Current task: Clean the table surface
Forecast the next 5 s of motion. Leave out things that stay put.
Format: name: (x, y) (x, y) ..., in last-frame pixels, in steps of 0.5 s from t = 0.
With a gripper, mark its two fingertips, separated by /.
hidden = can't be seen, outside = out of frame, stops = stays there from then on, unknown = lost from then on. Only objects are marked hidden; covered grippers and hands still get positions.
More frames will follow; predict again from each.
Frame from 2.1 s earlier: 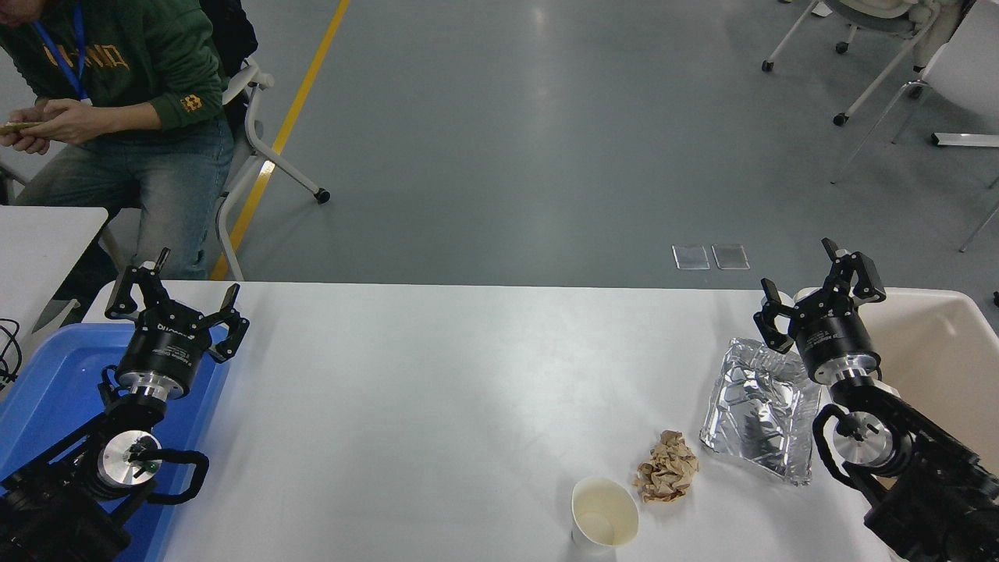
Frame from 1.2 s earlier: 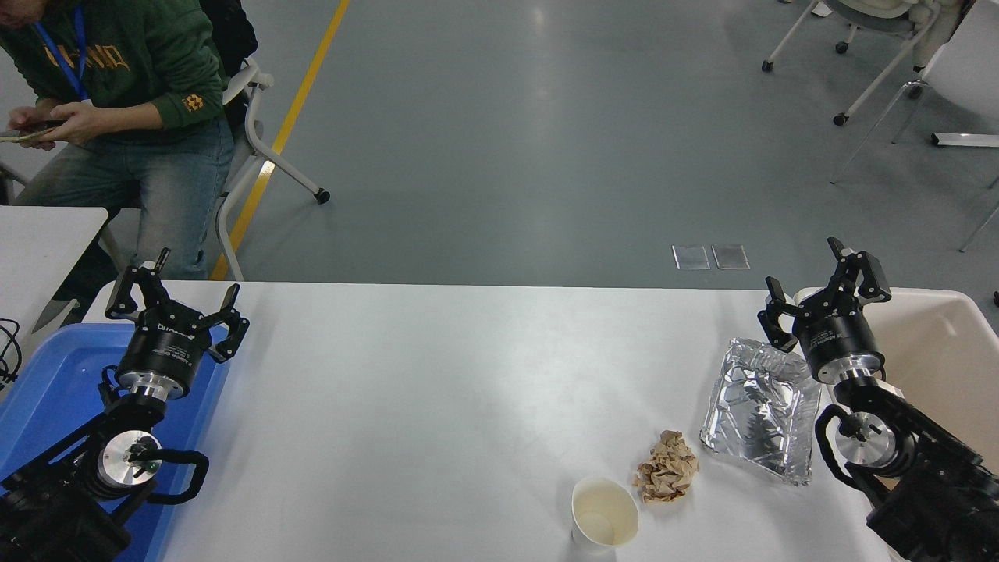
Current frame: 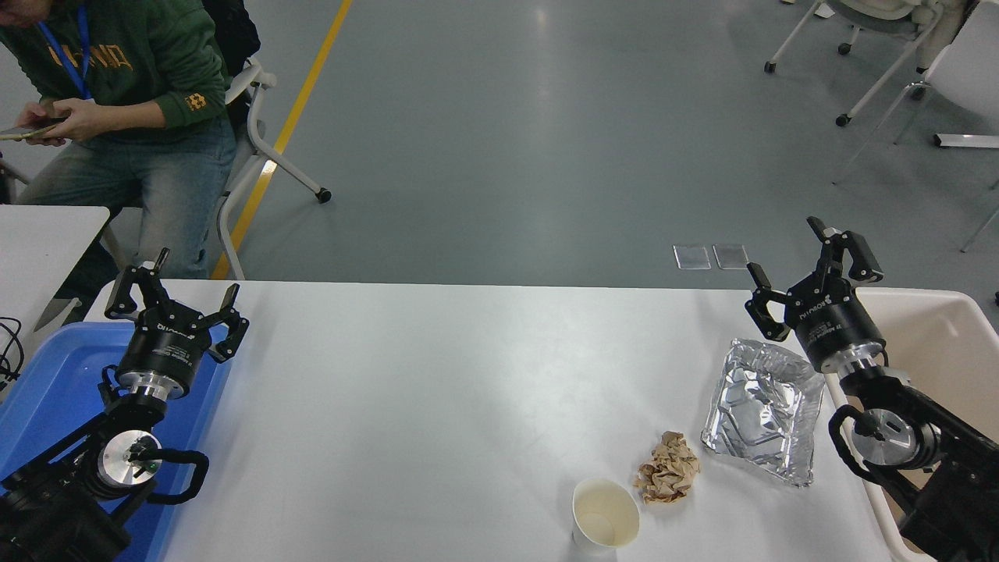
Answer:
robot's right gripper: (808, 216)/(753, 259) (766, 241)/(734, 301) (687, 335)/(703, 387) (611, 353)/(659, 376) (616, 435)/(671, 430) (607, 471)/(663, 473) (601, 492)/(656, 484) (593, 516)/(647, 507) (584, 512)/(633, 503) (588, 507)/(624, 500) (607, 509)/(607, 509)

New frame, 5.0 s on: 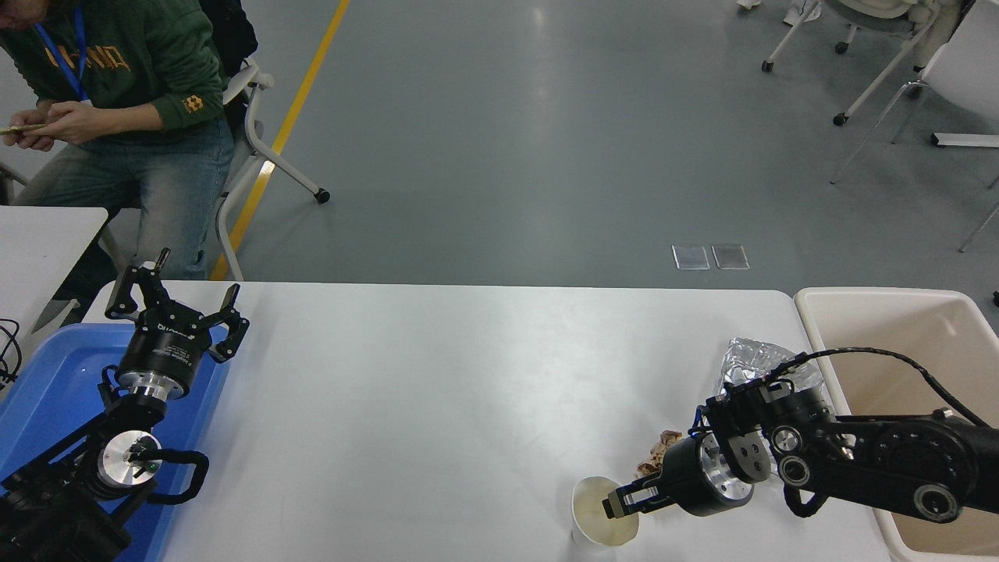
white paper cup: (602, 517) (590, 512) (603, 475) (647, 393) (709, 286) (797, 236) (865, 220) (926, 261) (975, 342) (980, 406) (964, 418)
robot's right gripper: (606, 509)/(606, 509) (604, 504)/(604, 504) (619, 467)/(619, 467) (660, 382)/(660, 382) (730, 278)/(730, 278) (826, 231)/(826, 231) (899, 221)/(899, 221) (954, 279)/(954, 279) outside outside (972, 431)/(972, 431)

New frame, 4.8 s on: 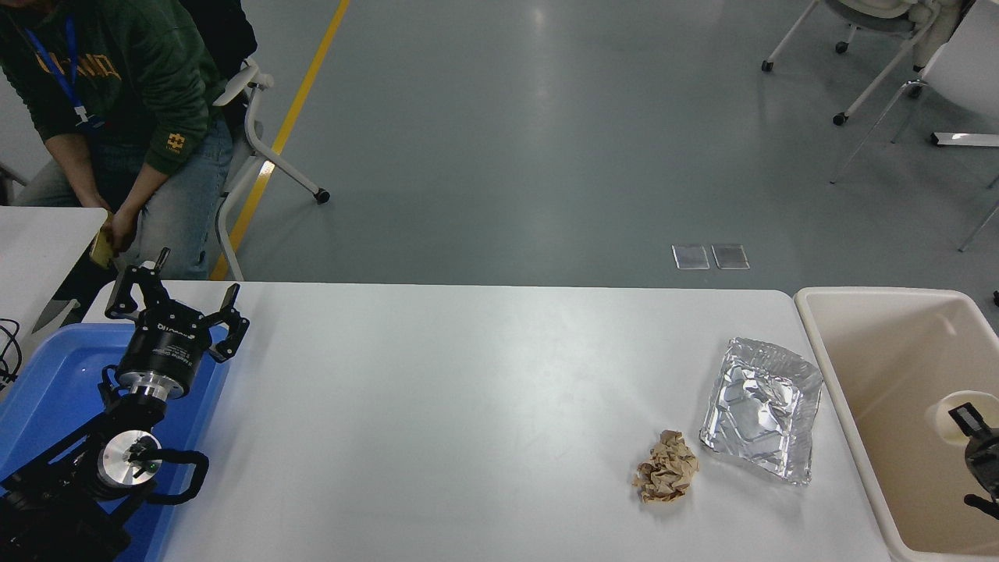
robot's right gripper: (979, 431)/(979, 431) (974, 429)/(974, 429) (965, 404)/outside (970, 400)/outside (979, 386)/outside (941, 314)/(927, 373) (870, 280)/(838, 333) (844, 243)/(795, 287) (834, 226)/(776, 264) (832, 232)/(775, 270) (800, 252)/(752, 294)

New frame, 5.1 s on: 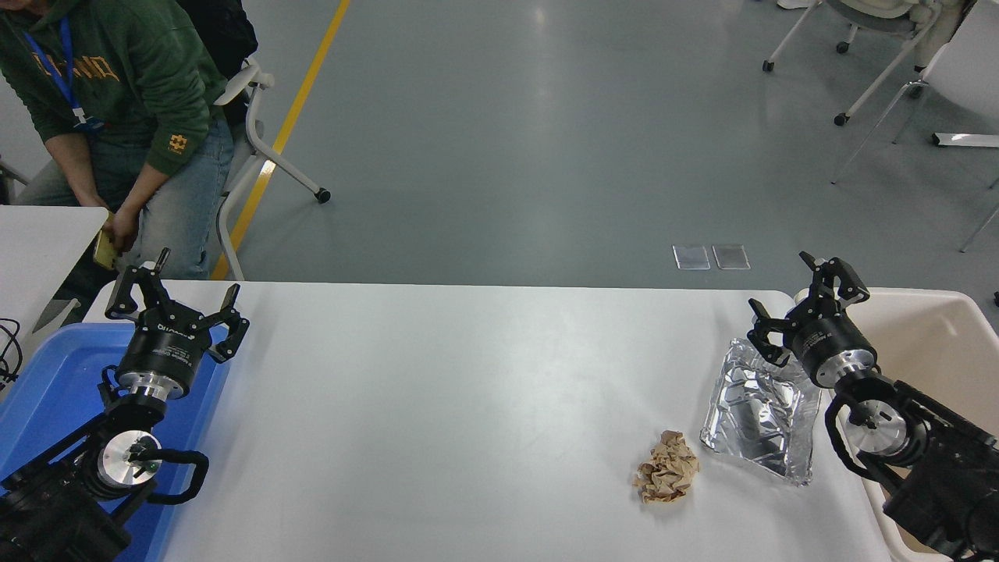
robot's right gripper: (805, 252)/(757, 294) (827, 255)/(781, 301) (804, 276)/(778, 329) (819, 326)/(825, 379) (824, 368)/(854, 416) (789, 386)/(836, 420) (771, 382)/(823, 410) (776, 385)/(830, 409) (764, 389)/(814, 412) (771, 399)/(800, 410) (782, 409)/(782, 409)

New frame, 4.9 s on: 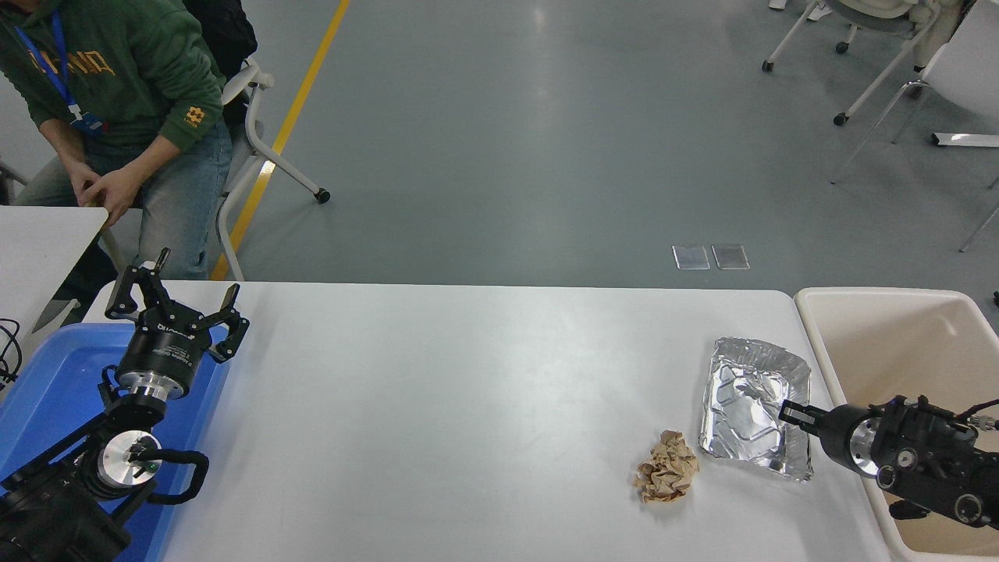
aluminium foil tray: (757, 409) (754, 414) (753, 412) (772, 383) (793, 335) (841, 307) (898, 295) (979, 314) (997, 349) (990, 381) (978, 398)
robot's right gripper: (782, 407)/(782, 407) (781, 410)/(781, 410) (780, 407)/(780, 407) (800, 379)/(800, 379) (824, 322)/(824, 322) (868, 298)/(868, 298) (930, 288)/(930, 288) outside outside outside outside

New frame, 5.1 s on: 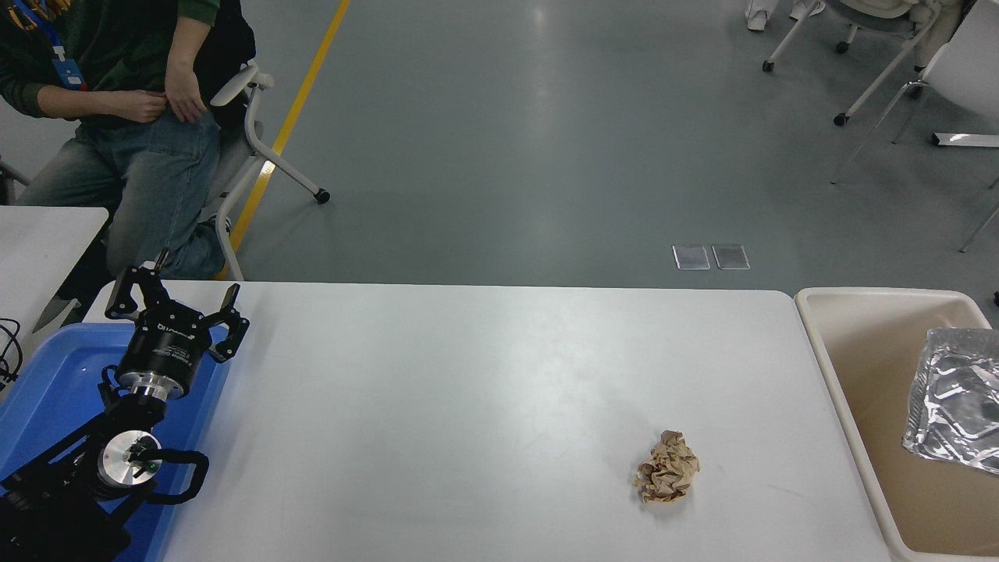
robot's right gripper: outside outside outside outside outside outside outside (972, 267)/(922, 318) (853, 263)/(795, 302) (850, 261)/(792, 297) (813, 263)/(760, 301)

